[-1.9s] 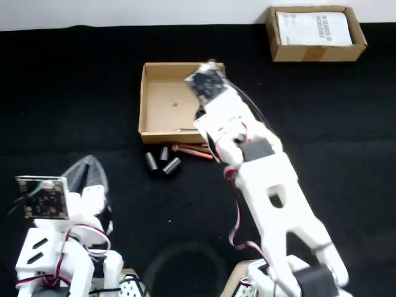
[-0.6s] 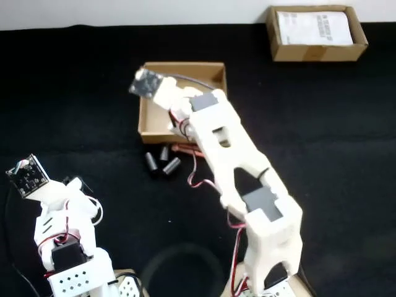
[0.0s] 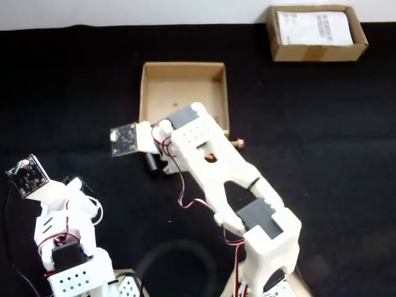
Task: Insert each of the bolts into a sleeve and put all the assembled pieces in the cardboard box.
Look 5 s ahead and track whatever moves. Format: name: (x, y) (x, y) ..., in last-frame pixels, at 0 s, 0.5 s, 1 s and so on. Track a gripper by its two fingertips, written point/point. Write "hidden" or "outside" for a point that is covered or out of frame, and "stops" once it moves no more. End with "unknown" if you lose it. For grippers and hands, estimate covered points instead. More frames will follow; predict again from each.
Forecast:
left gripper: (69, 181)/(74, 179) (69, 181)/(74, 179) (69, 181)/(74, 179) (69, 181)/(74, 179) (70, 181)/(75, 179) (73, 181)/(78, 179) (75, 181)/(80, 179) (86, 183)/(91, 181) (116, 170)/(126, 170) (146, 158)/(161, 160) (172, 153)/(186, 157)
right gripper: (173, 172)/(176, 152) (169, 174)/(169, 153) (169, 174)/(166, 155) (172, 174)/(167, 158) (175, 169)/(171, 158) (179, 147)/(179, 136) (183, 125)/(187, 114) (210, 130)/(220, 121) (246, 153)/(257, 148) (282, 176)/(295, 175) (294, 194)/(308, 194)

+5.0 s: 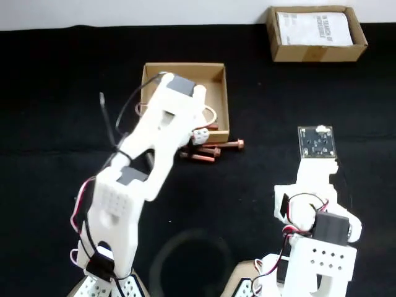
black sleeve: hidden hidden hidden hidden hidden hidden hidden hidden (236, 183) (222, 171) (217, 159)
copper bolt: (194, 156) (194, 156) (193, 156) (193, 156) (191, 158) (175, 171) (175, 173) (175, 157) (165, 145) (150, 153) (159, 134)
left gripper: (172, 153)/(186, 157) (179, 152)/(202, 157) (166, 152)/(195, 154) (165, 152)/(194, 153) (162, 152)/(186, 154) (163, 154)/(174, 155) (166, 157)/(176, 157) (169, 142)/(179, 142) (160, 130)/(172, 130) (143, 139)/(157, 140) (150, 127)/(166, 129)
right gripper: (294, 194)/(308, 194) (295, 191)/(309, 191) (295, 191)/(309, 191) (295, 191)/(309, 191) (295, 191)/(309, 191) (293, 194)/(307, 193) (293, 195)/(306, 193) (266, 187)/(282, 186) (227, 182)/(244, 179) (213, 169)/(229, 165) (209, 156)/(225, 153)

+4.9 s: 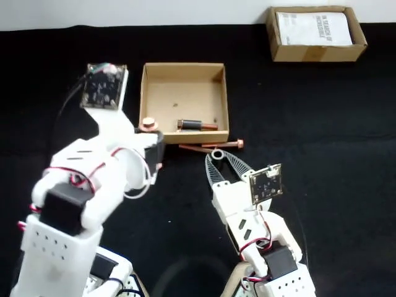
black sleeve: (217, 159) (217, 159) (217, 159) (221, 154) (227, 147) (232, 140) hidden hidden hidden hidden (197, 85)
copper bolt: (150, 136) (196, 127) (212, 137) (219, 142) (226, 142) (231, 142) hidden hidden hidden hidden (203, 87)
left gripper: (140, 129)/(157, 131) (188, 118)/(204, 122) (204, 127)/(219, 133) (192, 141)/(204, 146) (167, 155)/(175, 158) (137, 167)/(142, 169) (91, 174)/(96, 175) (72, 174)/(77, 174) (72, 178)/(77, 178) (75, 184)/(80, 183) (77, 189)/(82, 187)
right gripper: (209, 156)/(225, 153) (209, 156)/(225, 153) (209, 157)/(225, 153) (212, 152)/(229, 148) (217, 144)/(236, 140) (217, 136)/(236, 132) (197, 130)/(207, 119) (196, 121)/(201, 107) (189, 119)/(200, 110) (178, 119)/(200, 115) (167, 123)/(196, 124)

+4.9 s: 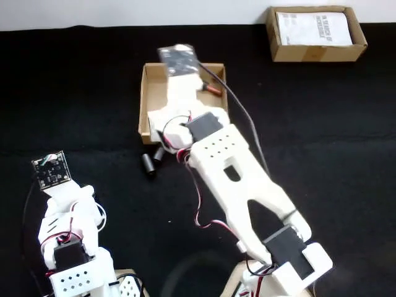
black sleeve: (197, 84) (196, 90) (194, 105) (194, 115) hidden (194, 114) stops
copper bolt: (203, 86) (201, 92) (199, 106) (200, 115) hidden (199, 116) stops
black sleeve: (160, 153) hidden hidden hidden hidden (195, 40) (213, 25) (259, 71) (298, 139) (333, 153) (370, 179)
left gripper: (77, 189)/(82, 187) (77, 189)/(82, 187) (77, 189)/(82, 187) (77, 189)/(82, 187) (77, 189)/(82, 187) (77, 189)/(82, 187) (77, 189)/(82, 187) (79, 191)/(84, 189) (82, 196)/(88, 194) (86, 183)/(111, 175) (148, 170)/(166, 189)
right gripper: (170, 119)/(199, 119) (155, 139)/(181, 145) (150, 146)/(173, 153) (153, 148)/(168, 153) (159, 121)/(173, 124) (175, 69)/(193, 68) (199, 27)/(223, 27) (240, 71)/(270, 75) (285, 138)/(307, 145) (323, 147)/(341, 157) (361, 171)/(376, 186)

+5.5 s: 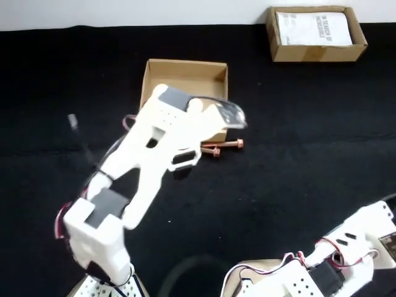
black sleeve: hidden hidden hidden hidden hidden hidden (365, 162) (295, 139) (249, 146) (235, 149) (234, 149)
copper bolt: (200, 149) (200, 149) hidden hidden hidden (197, 120) hidden hidden hidden (214, 122) (223, 116)
left gripper: (177, 150)/(181, 177) (191, 144)/(193, 168) (202, 143)/(202, 168) (208, 140)/(207, 165) (208, 142)/(207, 152) (204, 114)/(206, 124) (200, 92)/(206, 102) (193, 106)/(203, 114) (186, 138)/(197, 147) (202, 117)/(217, 126) (217, 107)/(233, 112)
right gripper: (395, 196)/(395, 213) (395, 199)/(395, 216) (395, 200)/(395, 217) (395, 200)/(395, 217) (395, 200)/(395, 217) (395, 198)/(395, 215) (356, 154)/(373, 167) (285, 134)/(303, 141) (239, 144)/(256, 145) (226, 147)/(242, 147) (225, 147)/(241, 147)

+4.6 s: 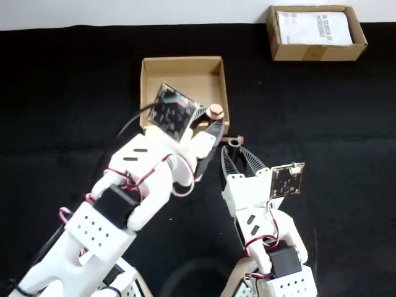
black sleeve: (234, 149) (234, 148) (234, 148) (234, 148) hidden hidden (239, 148) (242, 138) (235, 102) hidden hidden
copper bolt: (214, 122) (226, 114) (235, 101) (241, 105) (241, 117) (237, 126) (241, 146) (242, 139) (235, 104) hidden hidden
left gripper: (207, 110)/(222, 119) (219, 106)/(235, 110) (229, 91)/(245, 96) (235, 94)/(251, 100) (235, 106)/(251, 112) (229, 117)/(244, 124) (217, 147)/(228, 161) (164, 178)/(171, 184) (96, 146)/(101, 147) (90, 160)/(95, 160) (93, 168)/(98, 168)
right gripper: (225, 147)/(241, 147) (225, 147)/(241, 147) (225, 147)/(241, 147) (224, 148)/(241, 148) (223, 148)/(240, 148) (224, 148)/(240, 148) (228, 146)/(245, 147) (230, 133)/(251, 135) (225, 103)/(245, 101) (198, 102)/(208, 90) (199, 111)/(205, 97)

